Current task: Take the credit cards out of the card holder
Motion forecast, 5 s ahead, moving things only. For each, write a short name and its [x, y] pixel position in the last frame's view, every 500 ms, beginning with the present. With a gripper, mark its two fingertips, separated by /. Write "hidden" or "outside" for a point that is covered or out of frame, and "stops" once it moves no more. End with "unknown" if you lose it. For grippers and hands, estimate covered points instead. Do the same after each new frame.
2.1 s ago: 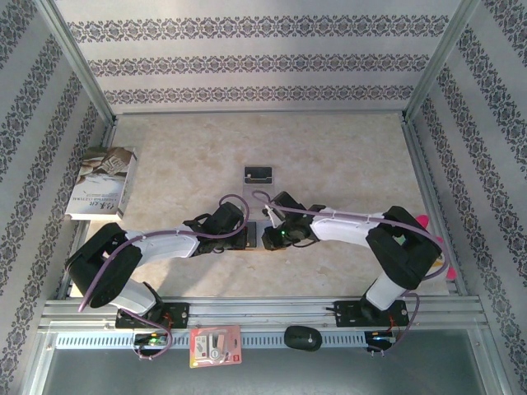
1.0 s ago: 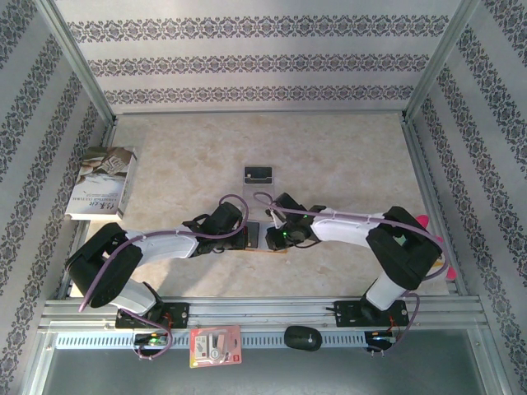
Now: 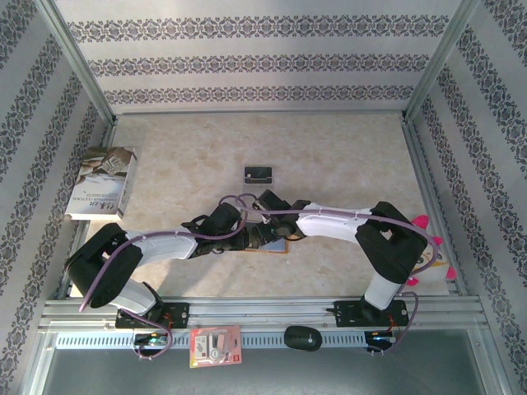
robot's left gripper: [248, 237]/[249, 237] [238, 238]/[244, 238] [225, 237]/[234, 237] [222, 238]/[231, 237] [222, 238]/[231, 238] [222, 239]/[232, 238] [222, 238]/[233, 237] [230, 229]/[242, 229] [240, 231]/[252, 232] stops
robot's right gripper: [257, 234]/[271, 227] [256, 232]/[270, 224] [247, 231]/[262, 222] [248, 233]/[262, 224] [247, 235]/[261, 225] [255, 234]/[269, 224] [263, 236]/[279, 225] [270, 229]/[283, 222] [264, 232]/[271, 230] [263, 236]/[269, 234] [259, 231]/[263, 231]

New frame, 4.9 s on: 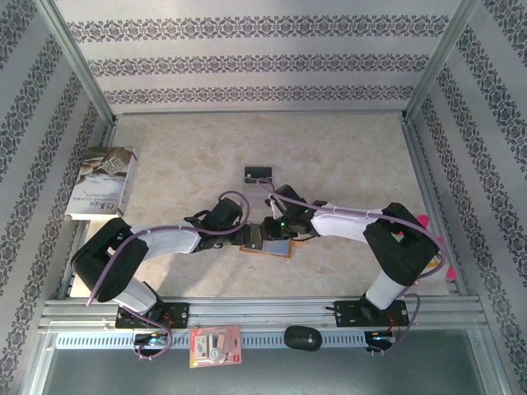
orange card holder: [266, 239] [266, 239] [265, 240] [265, 241] [265, 239] [269, 236] [274, 232] stops
robot's right gripper: [260, 232]/[265, 232] [262, 233]/[266, 234] [259, 236]/[264, 236] [258, 236]/[264, 237] [262, 234]/[262, 234] [267, 229]/[268, 229] [266, 224]/[277, 220] [277, 227]/[288, 224] [277, 228]/[289, 224] [268, 234]/[280, 228] [270, 233]/[283, 227]

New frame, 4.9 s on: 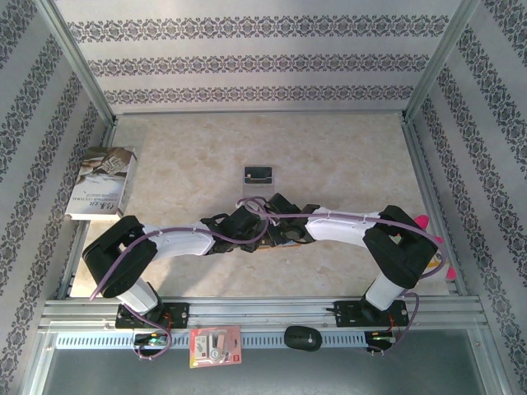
black credit card: [263, 233] [263, 233] [263, 233] [263, 233] [264, 232] [266, 231] [268, 230] [271, 230] [274, 230] [273, 231] [264, 239]
robot's right gripper: [270, 234]/[282, 228] [274, 228]/[288, 222] [268, 233]/[283, 226] [274, 233]/[290, 226] [270, 230]/[286, 224] [271, 233]/[286, 227] [275, 231]/[291, 224] [289, 227]/[306, 222] [277, 228]/[287, 225] [277, 229]/[288, 227] [264, 239]/[275, 236]

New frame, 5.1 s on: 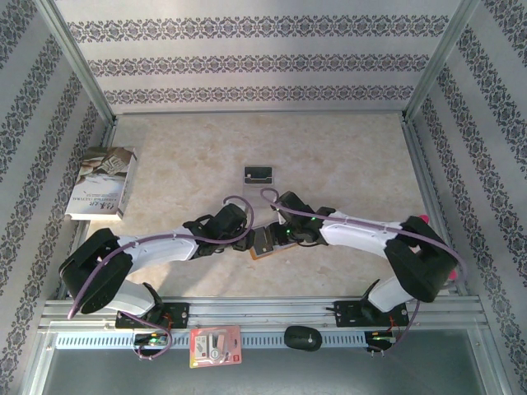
robot's left gripper: [240, 231]/[253, 234] [241, 232]/[254, 235] [238, 235]/[251, 238] [239, 240]/[250, 243] [238, 240]/[250, 243] [243, 243]/[253, 246] stops
robot's right gripper: [268, 234]/[277, 232] [278, 217]/[286, 216] [283, 235]/[292, 232] [267, 238]/[272, 236] [267, 242]/[272, 241] [269, 240]/[273, 239] [266, 240]/[270, 240] [264, 241]/[268, 241] [264, 241]/[267, 241] [265, 240]/[265, 240] [277, 240]/[277, 240]

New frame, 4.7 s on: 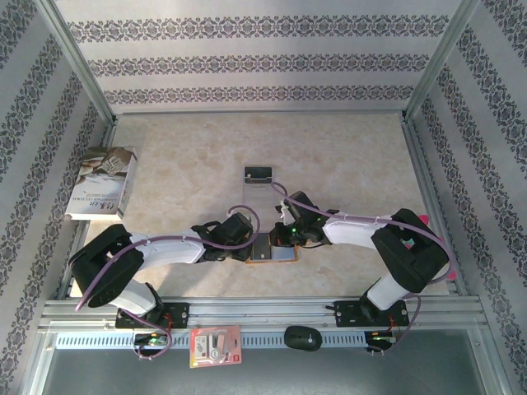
robot's left gripper: [242, 245]/[250, 247] [242, 245]/[250, 247] [242, 245]/[250, 247] [242, 245]/[250, 247] [241, 245]/[249, 247] [245, 244]/[253, 246] [254, 245]/[259, 247] stops
robot's right gripper: [269, 240]/[269, 240] [281, 240]/[281, 240] [268, 240]/[275, 239] [266, 240]/[272, 240] [268, 237]/[274, 236] [269, 236]/[275, 236] [271, 235]/[277, 235] [271, 236]/[276, 236] [269, 240]/[275, 240] stops

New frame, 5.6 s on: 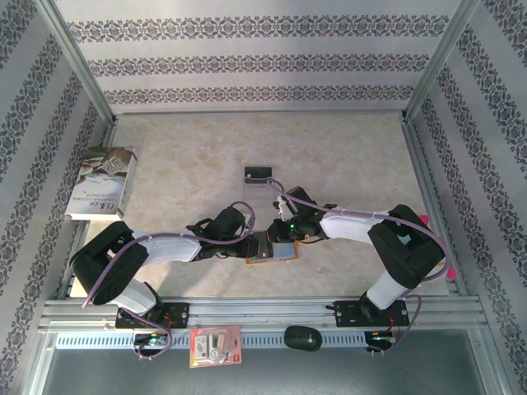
orange card holder: [271, 245] [271, 245] [270, 245] [269, 244] [264, 243] [259, 242] stops
black credit card: [263, 244] [263, 244] [271, 242] [276, 237] [269, 219] [261, 201] [261, 190] [260, 179] [260, 173] stops
robot's left gripper: [256, 247]/[259, 247] [256, 247]/[259, 247] [256, 247]/[259, 247] [251, 245]/[258, 246] [248, 217]/[259, 219] [254, 208]/[261, 211] [256, 205]/[256, 205] [268, 174]/[268, 174] [260, 171]/[260, 171] [253, 166]/[253, 166] [254, 167]/[254, 167]
robot's right gripper: [267, 236]/[269, 236] [265, 236]/[268, 237] [271, 235]/[271, 235] [282, 227]/[282, 227] [280, 200]/[280, 200] [269, 192]/[269, 192] [265, 192]/[267, 192] [291, 197]/[295, 197] [297, 202]/[300, 203] stops

